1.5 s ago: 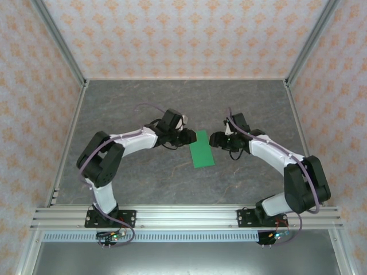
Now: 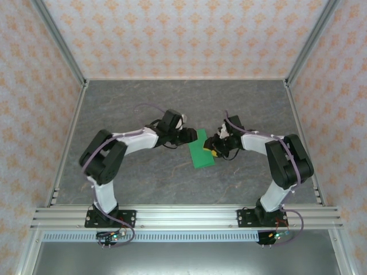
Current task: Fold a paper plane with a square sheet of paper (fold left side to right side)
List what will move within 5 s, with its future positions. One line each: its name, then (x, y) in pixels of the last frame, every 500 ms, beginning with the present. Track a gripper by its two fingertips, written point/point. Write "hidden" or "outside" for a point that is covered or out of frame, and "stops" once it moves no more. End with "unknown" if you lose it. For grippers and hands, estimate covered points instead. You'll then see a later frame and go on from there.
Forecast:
robot's left gripper: (189, 140)/(197, 138) (200, 153)/(210, 158) (204, 156)/(217, 165) (202, 156)/(210, 162) (204, 160)/(206, 161) (207, 161)/(207, 162) (203, 157)/(204, 157) (201, 158)/(202, 158) (197, 156)/(198, 156) (195, 154)/(196, 154) (193, 156)/(194, 157)
robot's right gripper: (204, 149)/(208, 152) (203, 138)/(206, 141) (202, 139)/(206, 142) (203, 141)/(206, 143) (204, 140)/(208, 143) (208, 122)/(217, 129) (223, 132)/(228, 136) (215, 158)/(215, 158) (210, 162)/(211, 162) stops

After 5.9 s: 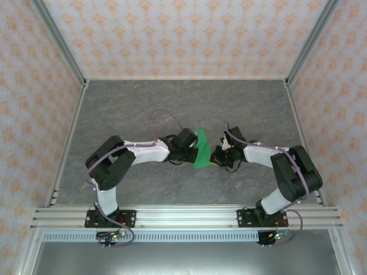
robot's left gripper: (193, 156)/(194, 156) (194, 156)/(195, 156) (194, 156)/(195, 156) (194, 156)/(195, 156) (194, 156)/(195, 156) (194, 156)/(195, 156) (194, 156)/(195, 156) (191, 156)/(194, 157) (193, 157)/(197, 157) (199, 161)/(203, 161) (196, 163)/(200, 163)
robot's right gripper: (210, 162)/(211, 162) (210, 162)/(211, 162) (207, 153)/(208, 153) (202, 148)/(202, 148) (201, 148)/(201, 148) (200, 149)/(201, 150) stops

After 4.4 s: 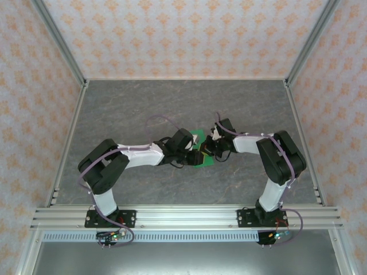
robot's right gripper: (200, 151)/(201, 151) (200, 151)/(201, 151) (203, 151)/(203, 151) (203, 158)/(203, 158) (199, 156)/(199, 157) (197, 157)/(198, 157) (199, 155)/(200, 155) (204, 150)/(204, 150) (209, 144)/(209, 144) (209, 142)/(209, 142) (202, 151)/(203, 151)

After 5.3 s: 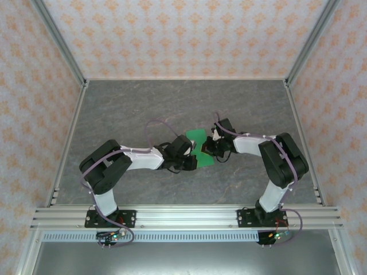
green paper sheet: (200, 148) (200, 148) (200, 148) (200, 148) (200, 147) (200, 148) (200, 148) (200, 147) (200, 141) (200, 114) (189, 98)
robot's left gripper: (195, 166)/(196, 166) (191, 170)/(191, 171) (196, 164)/(197, 164) (196, 166)/(196, 166) (185, 166)/(191, 167) (186, 150)/(195, 149) (190, 149)/(191, 149) (190, 148)/(190, 148) (182, 147)/(189, 146) (173, 128)/(185, 125) (182, 115)/(186, 112)
robot's right gripper: (203, 151)/(203, 151) (203, 151)/(203, 151) (203, 151)/(203, 151) (203, 151)/(203, 151) (203, 145)/(207, 147) (209, 141)/(221, 145) (204, 146)/(213, 152) (200, 146)/(207, 151) (199, 145)/(199, 145) (204, 112)/(204, 113) (193, 103)/(193, 103)

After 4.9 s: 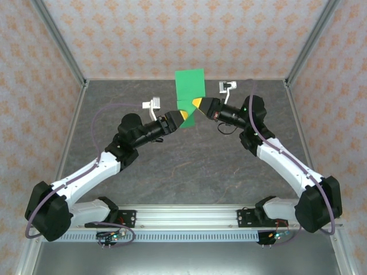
green paper sheet: (189, 97) (190, 100) (191, 101) (186, 118) (180, 136) (181, 149) (185, 150) stops
robot's left gripper: (182, 118)/(187, 114) (179, 110)/(179, 110) (180, 114)/(180, 114) (182, 134)/(182, 134) (177, 146)/(177, 146) (188, 158)/(188, 159) (194, 153)/(201, 156) (171, 139)/(182, 139) (174, 145)/(182, 143) (174, 146)/(183, 144) (175, 148)/(182, 146)
robot's right gripper: (194, 102)/(194, 102) (193, 101)/(193, 101) (192, 101)/(193, 103) (228, 113)/(245, 121) (267, 122)/(289, 135) (275, 126)/(300, 138) (270, 127)/(295, 137) (237, 128)/(257, 134) (219, 135)/(235, 140) (218, 135)/(233, 140) (215, 135)/(229, 140)

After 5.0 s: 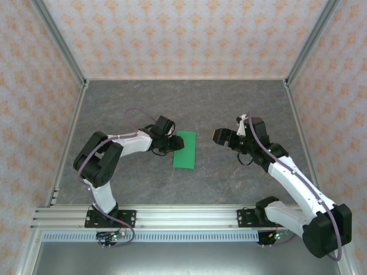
robot's left gripper: (175, 148)/(182, 146) (176, 150)/(178, 149) (175, 147)/(180, 146) (173, 151)/(182, 148) (177, 150)/(185, 147) (180, 150)/(182, 149) stops
robot's right gripper: (215, 135)/(229, 140) (208, 145)/(222, 147) (198, 148)/(211, 151) (185, 136)/(196, 140) (184, 136)/(195, 140) (184, 136)/(195, 140) (193, 135)/(207, 136) (189, 174)/(204, 163) (184, 176)/(194, 161) (185, 169)/(191, 159) (188, 164)/(188, 164)

